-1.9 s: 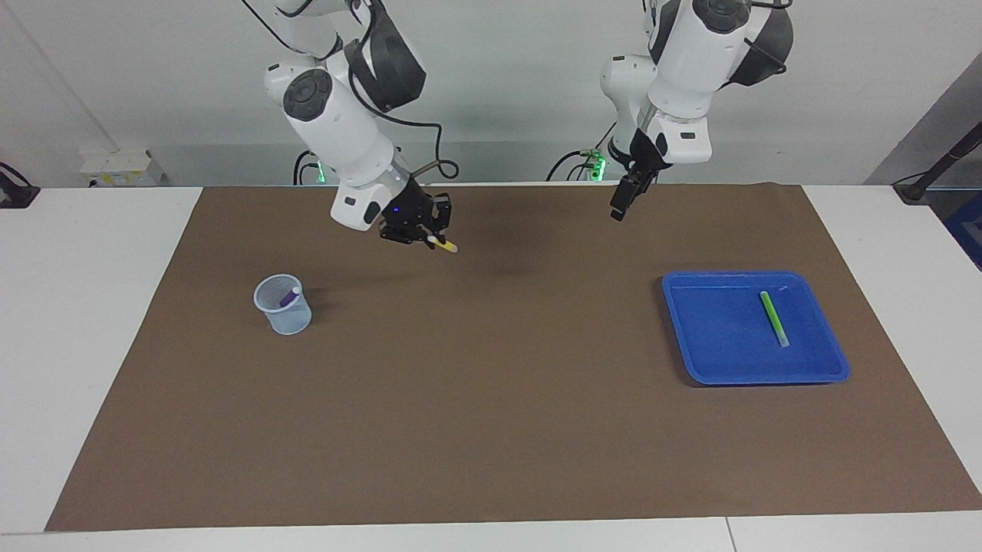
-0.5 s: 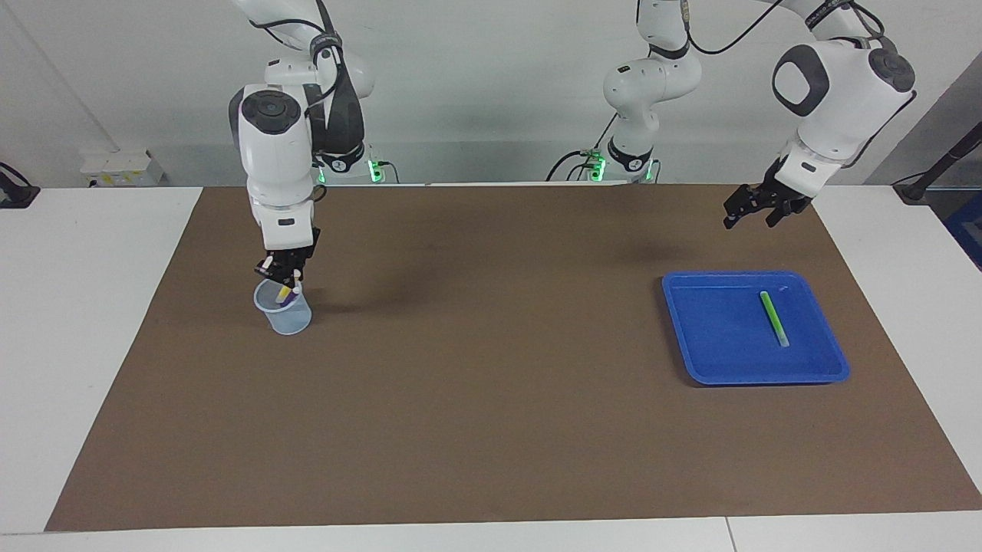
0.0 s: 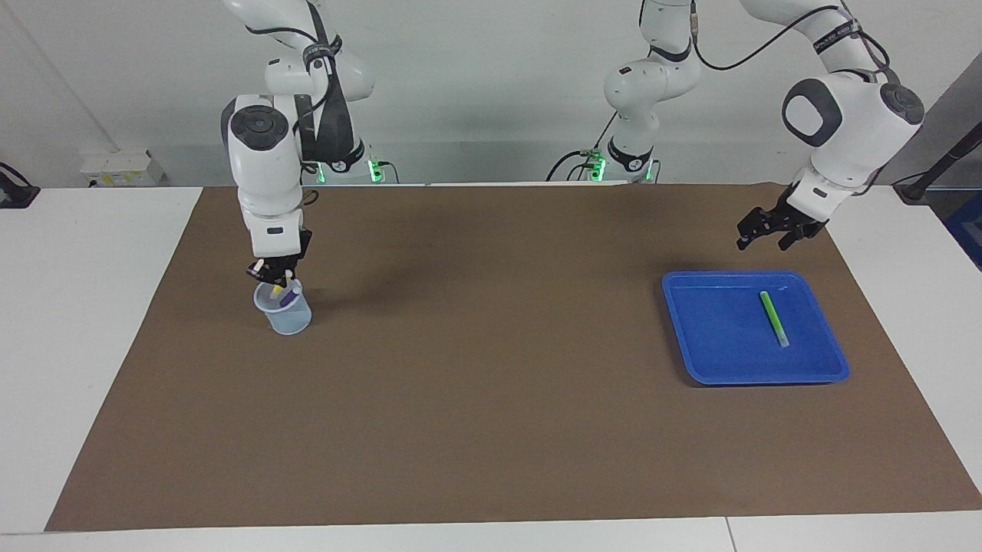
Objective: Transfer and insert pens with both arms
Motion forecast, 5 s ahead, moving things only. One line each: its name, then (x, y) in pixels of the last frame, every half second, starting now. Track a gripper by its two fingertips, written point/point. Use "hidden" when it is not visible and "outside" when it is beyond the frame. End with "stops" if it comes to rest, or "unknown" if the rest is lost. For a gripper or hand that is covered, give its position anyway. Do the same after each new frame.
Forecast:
green pen: (775, 319) (775, 319) (775, 319) (775, 319) (775, 319) (775, 319) (775, 319) (775, 319) (774, 315) (771, 304) (765, 288)
robot's left gripper: (743, 249)/(782, 248) (753, 276)/(790, 277) (758, 298)/(793, 299) (763, 315)/(798, 316) (763, 322)/(799, 323) (763, 326)/(791, 327) (771, 329)/(786, 329) (775, 329)/(782, 330) (777, 328)/(783, 327) (775, 318)/(780, 316) (771, 300)/(774, 296)
robot's right gripper: (282, 285)/(289, 279) (270, 290)/(298, 266) (315, 279)/(353, 250) (370, 260)/(413, 240) (419, 239)/(462, 229) (432, 237)/(474, 229) stops

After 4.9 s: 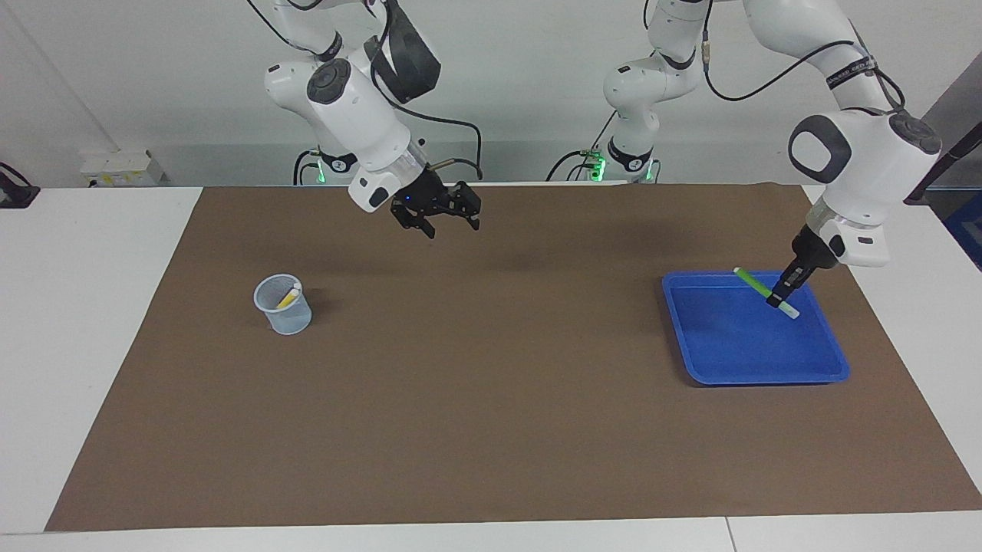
green pen: (767, 293) (754, 268) (718, 252) (667, 231) (627, 219) (608, 211) stops
robot's left gripper: (774, 304)/(778, 300) (765, 279)/(766, 274) (730, 261)/(729, 256) (680, 240)/(678, 234) (639, 227)/(637, 221) (621, 220)/(619, 214) stops
robot's right gripper: (435, 235)/(476, 227) (435, 236)/(476, 228) (434, 236)/(475, 228) (438, 234)/(478, 226) (463, 230)/(496, 221) (513, 221)/(541, 212) (541, 208)/(569, 200) (560, 199)/(585, 191) (573, 208)/(597, 201) (579, 208)/(597, 202) (583, 209)/(594, 206)

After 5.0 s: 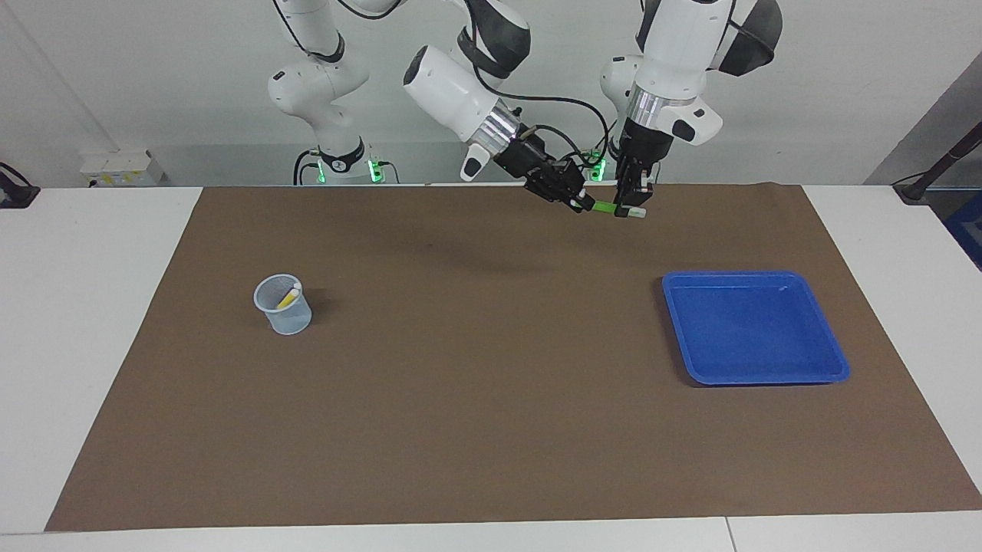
green pen: (608, 207) (608, 207) (608, 207) (608, 207) (566, 216) (512, 228) (430, 225) (337, 230) (294, 248) (277, 272) (272, 282)
robot's left gripper: (621, 215)/(619, 209) (621, 215)/(619, 209) (622, 215)/(619, 208) (627, 222)/(618, 193) (632, 223)/(628, 192) (677, 229)/(690, 202) (727, 221)/(754, 204) (762, 209)/(796, 199) (762, 205)/(800, 197) (749, 207)/(790, 199) (744, 218)/(787, 211)
robot's right gripper: (583, 210)/(593, 207) (586, 209)/(592, 207) (586, 209)/(592, 208) (587, 209)/(593, 207) (572, 220)/(578, 218) (514, 234)/(522, 232) (432, 233)/(441, 230) (333, 240)/(342, 235) (297, 252)/(305, 246) (278, 276)/(285, 269) (273, 284)/(280, 277)

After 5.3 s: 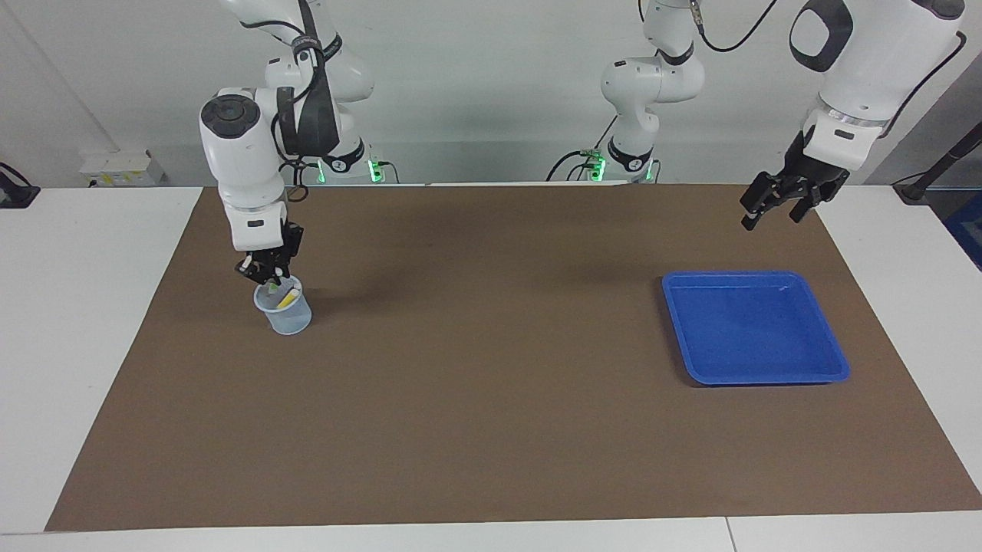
green pen: (273, 284) (287, 308) stops
robot's right gripper: (276, 284)/(284, 278) (270, 294)/(294, 275) (266, 281)/(304, 252) (264, 236)/(311, 213) (273, 226)/(323, 208) (274, 239)/(324, 222) (271, 243)/(323, 226) (268, 242)/(321, 227) (268, 241)/(321, 227) (241, 234)/(296, 225) (204, 231)/(259, 227)

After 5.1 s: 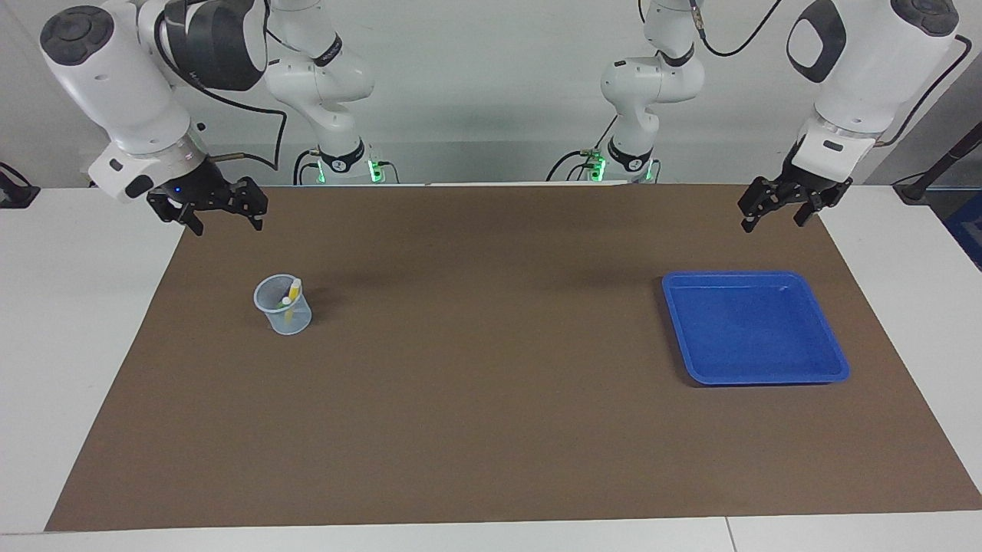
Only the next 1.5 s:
robot's right gripper: (203, 231)/(258, 227) (214, 233)/(269, 230) (231, 233)/(286, 229) (230, 233)/(285, 229)

